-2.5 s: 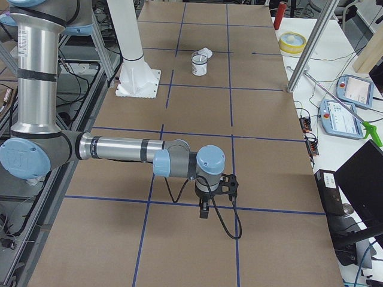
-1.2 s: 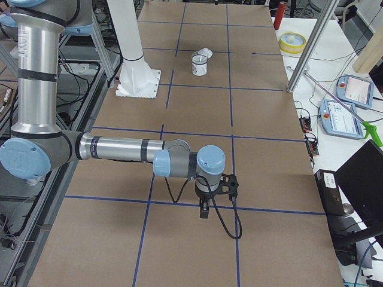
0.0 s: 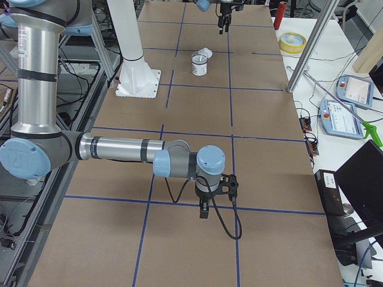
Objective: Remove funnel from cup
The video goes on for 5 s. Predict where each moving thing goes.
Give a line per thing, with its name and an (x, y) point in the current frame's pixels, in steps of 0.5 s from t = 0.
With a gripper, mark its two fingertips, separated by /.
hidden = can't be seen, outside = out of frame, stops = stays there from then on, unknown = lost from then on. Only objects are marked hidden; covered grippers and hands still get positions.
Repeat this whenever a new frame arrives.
clear funnel: (199, 60) (199, 60) (199, 60) (199, 60) (199, 60) (200, 58) (205, 51) (216, 48) (232, 49) (240, 52) (244, 56)
robot's left gripper: (225, 35)/(220, 37) (226, 38)/(223, 42) (207, 51)/(207, 57) (202, 58)/(202, 65) (199, 63)/(200, 67) (198, 64)/(199, 66) (201, 58)/(201, 59) (217, 44)/(217, 44) (238, 46)/(239, 46) (249, 50)/(249, 50) (249, 55)/(250, 55)

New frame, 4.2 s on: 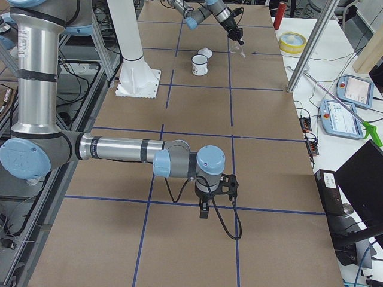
clear funnel: (238, 50) (241, 53) (245, 57) (247, 59) stops
robot's left gripper: (243, 47)/(243, 47) (249, 52)/(250, 52) (249, 56)/(250, 56) (247, 53)/(254, 49) (236, 43)/(240, 45) (226, 39)/(225, 43) (212, 41)/(212, 47) (206, 46)/(205, 52) (205, 47)/(205, 54) stops

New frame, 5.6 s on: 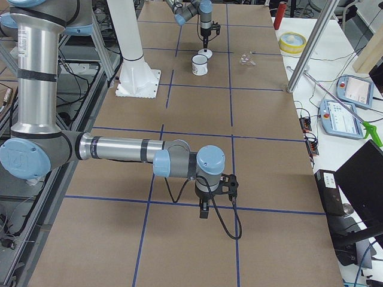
white lid with knob: (205, 53) (207, 45) (208, 41) (206, 47) (205, 53) (203, 57) (202, 57) stops
robot's left gripper: (205, 51)/(204, 54) (207, 43)/(206, 45) (208, 28)/(208, 31) (205, 41)/(205, 43) (203, 53)/(204, 55) (203, 53)/(203, 56) (201, 54)/(202, 57) (199, 55)/(200, 58) stops

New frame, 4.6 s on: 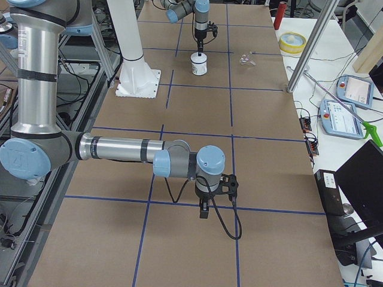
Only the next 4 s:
robot's left gripper: (198, 55)/(198, 58) (198, 55)/(199, 58) (201, 49)/(201, 55) (215, 25)/(213, 31) (220, 1)/(217, 7) outside outside outside outside

